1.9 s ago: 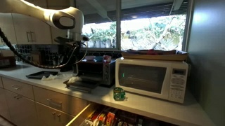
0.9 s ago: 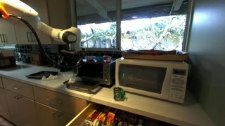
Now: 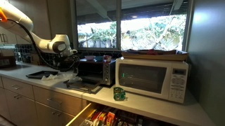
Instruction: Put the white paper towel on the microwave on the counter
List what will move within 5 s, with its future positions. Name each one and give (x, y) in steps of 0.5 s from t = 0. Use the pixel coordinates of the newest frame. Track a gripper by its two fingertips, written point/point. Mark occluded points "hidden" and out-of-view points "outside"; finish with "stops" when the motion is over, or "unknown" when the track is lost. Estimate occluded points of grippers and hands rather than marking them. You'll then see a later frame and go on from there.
white crumpled paper towel: (75, 80) (75, 80) (75, 80) (75, 80) (75, 80) (75, 79) (72, 76) (69, 73) (67, 71) (66, 73) (65, 75)
gripper: (76, 71)/(67, 72) (76, 72)/(67, 72) (76, 77)/(67, 77) (79, 79)/(70, 80) (79, 79)/(71, 80) (77, 79)/(74, 80) (74, 75)/(74, 75) (70, 70)/(70, 70) (65, 70)/(65, 70) (66, 75)/(66, 75) (68, 76)/(66, 77)

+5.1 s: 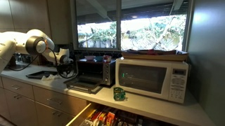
white crumpled paper towel: (65, 76) (56, 73) (55, 70) (60, 74) (64, 75) (65, 75) (65, 76) (64, 75) (63, 75) (60, 77) (57, 79)
gripper: (67, 76)/(63, 76) (59, 72)/(51, 71) (64, 71)/(56, 70) (71, 75)/(64, 75) (74, 77)/(66, 77) (73, 73)/(65, 75) (73, 73)/(65, 74) (72, 73)/(64, 75) (67, 74)/(60, 76) (66, 77)/(58, 78) (62, 81)/(54, 83)

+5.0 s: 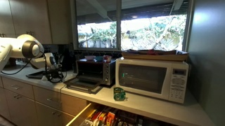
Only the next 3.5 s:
gripper: (62, 81)/(54, 83) (65, 73)/(58, 75) (67, 68)/(59, 70) (66, 74)/(59, 76) (65, 79)/(58, 81) (67, 73)/(60, 75) (63, 67)/(56, 68) (57, 60)/(49, 61)

